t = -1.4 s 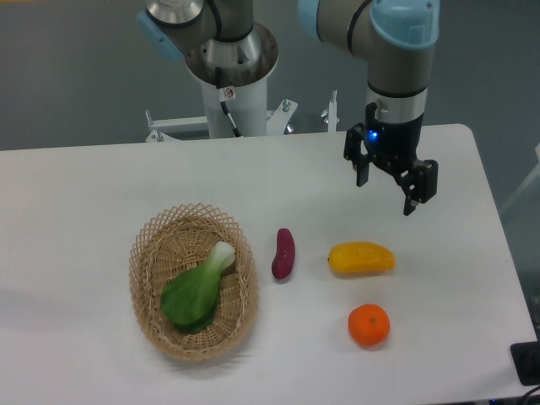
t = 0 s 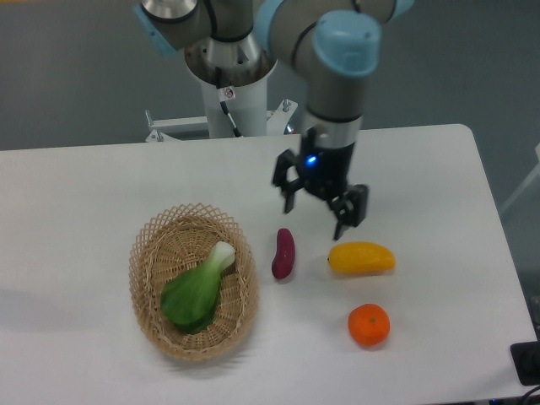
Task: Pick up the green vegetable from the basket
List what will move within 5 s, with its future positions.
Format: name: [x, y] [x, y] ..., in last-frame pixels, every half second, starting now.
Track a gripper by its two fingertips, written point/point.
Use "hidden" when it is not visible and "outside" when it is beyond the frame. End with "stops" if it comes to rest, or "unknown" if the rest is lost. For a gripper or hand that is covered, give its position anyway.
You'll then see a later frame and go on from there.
green bok choy: [196, 290] [196, 290] [196, 290] [196, 290] [196, 290] [196, 290] [196, 290] [191, 290] [190, 291] [194, 297] [217, 298]
gripper: [333, 235]/[288, 210] [264, 268]/[221, 242] [230, 266]/[191, 239] [226, 265]/[190, 239] [227, 268]/[193, 241] [231, 273]/[198, 248] [226, 275]/[195, 251] [221, 274]/[202, 259] [217, 272]/[205, 263] [217, 275]/[205, 266] [241, 279]/[227, 270]

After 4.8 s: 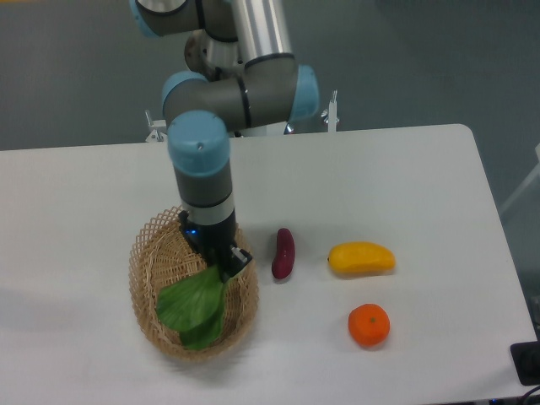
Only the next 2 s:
green bok choy: [198, 301] [247, 289] [318, 259] [358, 239] [365, 235]
gripper: [225, 280]/[212, 271] [271, 271]/[257, 262] [351, 238]/[336, 229] [391, 218]/[377, 208] [395, 217]/[381, 207]

